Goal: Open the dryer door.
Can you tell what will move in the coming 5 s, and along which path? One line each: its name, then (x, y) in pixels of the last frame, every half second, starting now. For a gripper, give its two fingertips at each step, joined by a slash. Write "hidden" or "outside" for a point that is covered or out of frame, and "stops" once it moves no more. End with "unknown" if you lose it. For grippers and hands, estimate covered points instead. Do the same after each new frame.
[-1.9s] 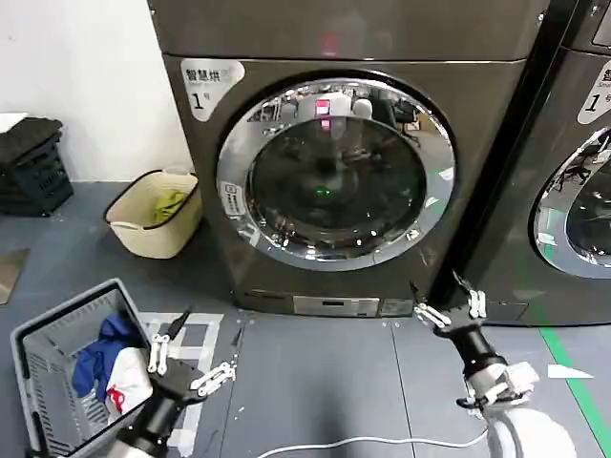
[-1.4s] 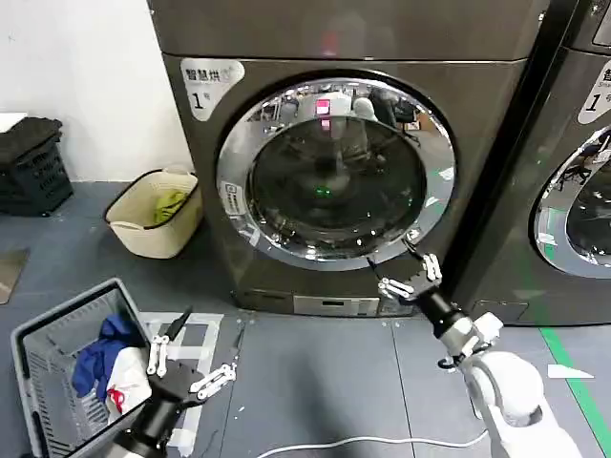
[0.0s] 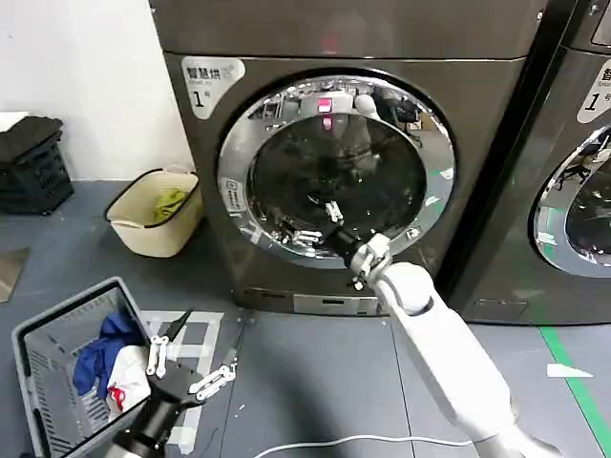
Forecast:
round chrome and glass dryer door: (336, 175) (336, 175) (336, 175) (336, 175) (335, 175) (332, 180) (333, 191) (339, 209) (353, 228) (367, 241) (371, 245)
left gripper: (192, 309)/(242, 333) (189, 307)/(238, 331) (184, 306)/(234, 329) (180, 305)/(230, 328) (175, 306)/(226, 327) (167, 303)/(217, 324) (154, 296)/(202, 317) (142, 288)/(189, 308) (152, 277)/(196, 299) (188, 261)/(223, 290) (236, 259)/(267, 296)
right gripper: (278, 221)/(308, 197) (259, 218)/(288, 194) (242, 217)/(271, 193) (232, 217)/(260, 195) (225, 223)/(250, 196) (218, 240)/(242, 204) (230, 270)/(246, 226) (259, 303)/(265, 258) (300, 335)/(300, 286) (337, 363)/(334, 300) outside

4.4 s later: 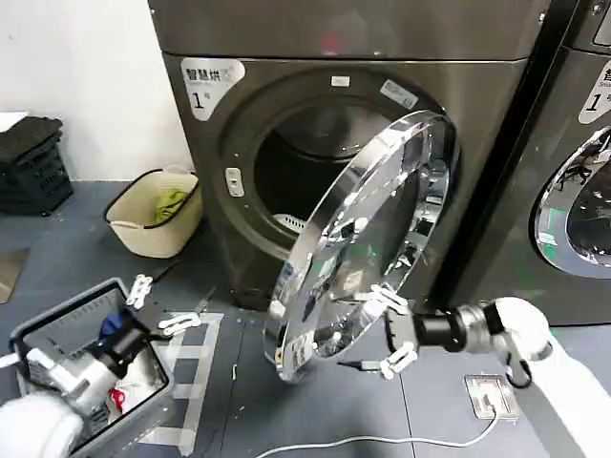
round chrome and glass dryer door: (366, 240) (370, 245) (375, 249) (393, 256) (462, 278) (525, 294) (556, 284) (573, 270) (581, 262) stops
left gripper: (179, 261)/(215, 288) (226, 260)/(258, 295) (274, 258)/(301, 302) (324, 259)/(347, 309) (381, 269)/(403, 318) (437, 276)/(457, 324) (475, 272)/(495, 319) (494, 267)/(515, 313) (486, 273)/(506, 319) (426, 290)/(438, 340) (330, 308)/(327, 354)

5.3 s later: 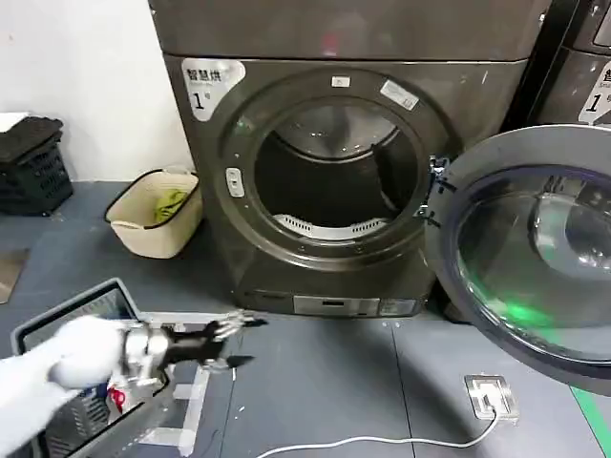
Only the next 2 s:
left gripper: (268, 323)/(255, 358) (161, 315)/(151, 324) (108, 313)/(103, 317) (108, 318)/(103, 320) (109, 321)/(104, 323)

